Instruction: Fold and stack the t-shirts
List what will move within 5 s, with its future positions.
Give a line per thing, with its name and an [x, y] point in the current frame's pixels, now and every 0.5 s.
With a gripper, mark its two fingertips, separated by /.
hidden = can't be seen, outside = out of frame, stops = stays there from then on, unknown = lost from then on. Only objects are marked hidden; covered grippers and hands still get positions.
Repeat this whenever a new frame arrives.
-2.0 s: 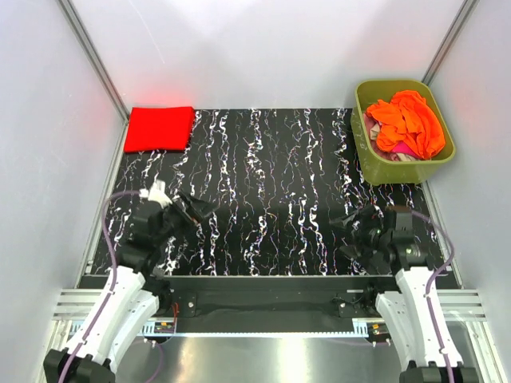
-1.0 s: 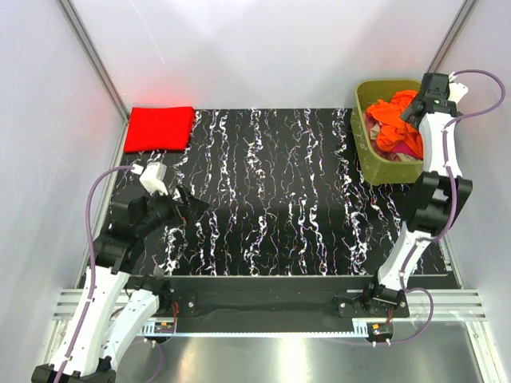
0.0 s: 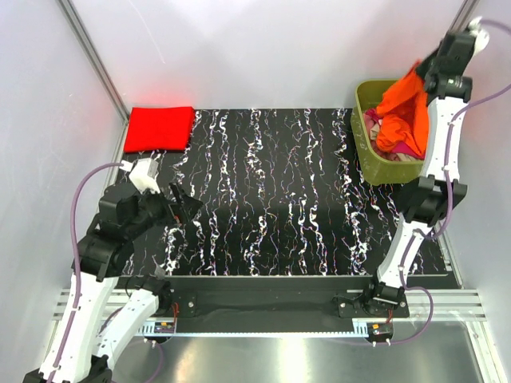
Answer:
orange t-shirt: [407, 114] [357, 71] [241, 216] [239, 218] [239, 217] [243, 208] [261, 190] [272, 150] [265, 174] [259, 217] [259, 217]
robot's left gripper: [177, 206]/[201, 205] [171, 203]/[194, 196] [173, 208]/[194, 199] [219, 227]/[244, 227] [225, 219]/[234, 220] [225, 185]/[225, 185] [221, 175]/[221, 175] [210, 117]/[210, 117] [202, 149]/[210, 145] [211, 193]/[228, 190] [230, 210]/[238, 209]
robot's right gripper: [423, 63]/[423, 63] outside [285, 200]/[301, 209] [275, 206]/[290, 212] [266, 201]/[272, 204] [299, 173]/[299, 173] [372, 119]/[372, 119] [346, 111]/[346, 111] [324, 203]/[325, 204] [306, 225]/[324, 233] [297, 201]/[315, 208]

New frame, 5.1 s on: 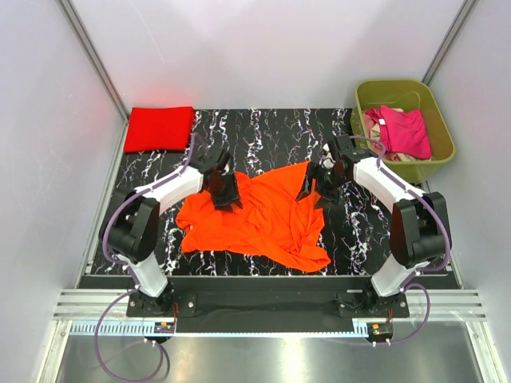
orange t-shirt: [259, 217] [259, 217] [259, 217] [259, 217] [259, 217] [259, 217] [258, 217] [257, 216] [242, 142] [251, 172] [260, 205]
robot's left gripper: [233, 211]/[242, 207] [229, 222]/[238, 208] [236, 215]/[240, 203] [240, 201]/[240, 201] [232, 210]/[232, 210] [231, 211]/[231, 211] [230, 212]/[230, 212] [225, 203]/[225, 203] [166, 82]/[166, 82] [149, 114]/[149, 114] [163, 234]/[163, 234]
robot's right gripper: [297, 200]/[314, 206] [302, 214]/[319, 220] [304, 220]/[322, 225] [303, 236]/[322, 239] [294, 235]/[305, 234] [295, 246]/[309, 245] [300, 252]/[312, 251] [311, 231]/[311, 231] [350, 94]/[350, 94] [363, 129]/[363, 129] [339, 240]/[339, 240]

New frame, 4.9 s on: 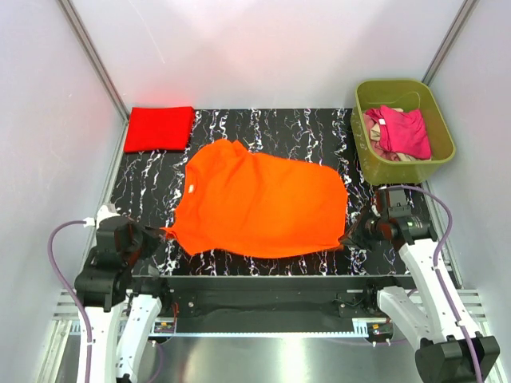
orange t-shirt: [260, 203] [256, 218] [251, 146] [238, 107] [234, 166] [266, 215] [266, 223] [266, 223] [266, 224] [270, 229] [270, 230]
robot's left gripper: [163, 234]/[163, 234] [172, 217]/[172, 217] [163, 81]/[163, 81] [133, 26]/[133, 26] [168, 127]/[168, 127] [181, 240]/[188, 230] [173, 227]/[188, 211] [198, 187]/[211, 180] [192, 186]/[210, 180] [188, 186]/[206, 180] [189, 191]/[204, 185]
robot's right gripper: [339, 239]/[339, 239] [337, 220]/[337, 220] [345, 105]/[345, 105] [389, 58]/[389, 58] [355, 160]/[355, 160] [341, 251]/[341, 251] [328, 208]/[340, 217] [308, 182]/[312, 184] [307, 202]/[310, 203] [314, 201]/[325, 205] [258, 157]/[271, 159]

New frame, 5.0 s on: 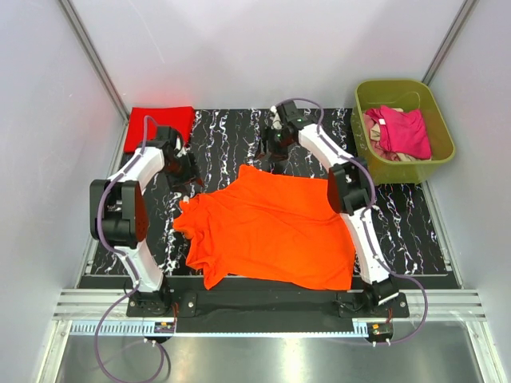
orange t-shirt: [270, 230] [270, 230] [267, 225] [265, 231] [265, 238] [266, 240] [267, 240] [267, 240] [267, 240] [266, 239] [266, 236]
robot's left gripper: [189, 193]/[204, 186] [190, 196]/[204, 188] [184, 195]/[198, 188] [173, 193]/[188, 184] [206, 198]/[221, 193] [247, 210]/[260, 209] [273, 215]/[285, 213] [273, 215]/[284, 214] [278, 215]/[279, 215] [258, 179]/[258, 179] [223, 165]/[223, 165]
robot's right gripper: [254, 158]/[267, 161] [236, 172]/[246, 172] [238, 159]/[238, 159] [251, 189]/[251, 189] [272, 245]/[272, 246] [279, 249]/[291, 253] [303, 225]/[320, 233] [306, 230]/[324, 238] [316, 204]/[331, 212] [319, 162]/[331, 169] [317, 166]/[325, 171]

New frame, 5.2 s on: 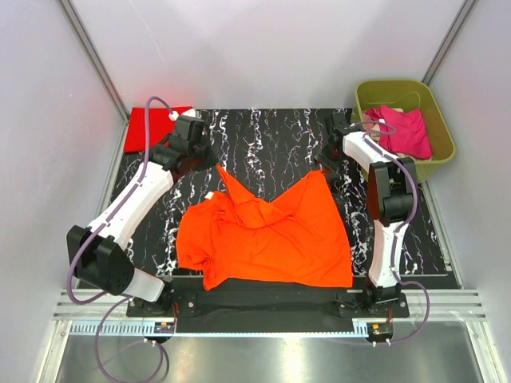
orange t-shirt: [266, 235] [265, 233] [260, 222] [258, 212] [255, 199] [253, 184] [253, 172] [256, 140] [239, 145] [247, 184] [254, 218]
robot's left gripper: [216, 163]/[216, 163] [207, 160]/[207, 160] [176, 138]/[176, 138] [181, 116]/[181, 116] [194, 92]/[194, 92] [203, 98]/[203, 98] [178, 71]/[178, 71] [143, 47]/[143, 47] [71, 81]/[71, 81] [75, 63]/[75, 63] [185, 115]/[185, 115]
robot's right gripper: [317, 165]/[323, 171] [318, 169]/[321, 173] [326, 169]/[326, 169] [330, 163]/[330, 163] [334, 138]/[334, 138] [333, 134]/[333, 134] [338, 136]/[338, 136] [363, 102]/[363, 102] [379, 126]/[379, 126] [382, 127]/[382, 127] [339, 137]/[339, 137]

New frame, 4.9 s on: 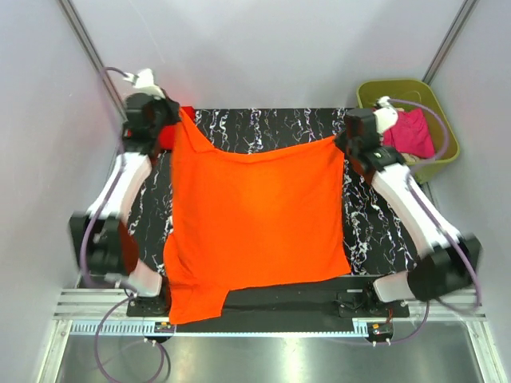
orange t-shirt: [254, 219] [255, 210] [259, 202] [260, 199] [260, 199] [260, 199] [263, 199] [265, 200] [265, 200] [269, 200] [275, 199]
robot's left gripper: [178, 105]/[178, 105] [202, 120]/[202, 120] [208, 107]/[208, 107] [186, 117]/[203, 109] [185, 193]/[200, 186] [179, 215]/[192, 207] [154, 229]/[166, 216] [171, 233]/[183, 221] [180, 226]/[187, 218] [194, 214]/[194, 214] [234, 199]/[254, 197]
robot's right gripper: [342, 135]/[342, 135] [332, 139]/[332, 139] [338, 139]/[338, 139] [328, 131]/[340, 135] [319, 192]/[326, 195] [342, 235]/[342, 235] [360, 244]/[360, 244] [308, 194]/[318, 198] [260, 172]/[268, 174] [257, 180]/[265, 182] [285, 186]/[293, 190]

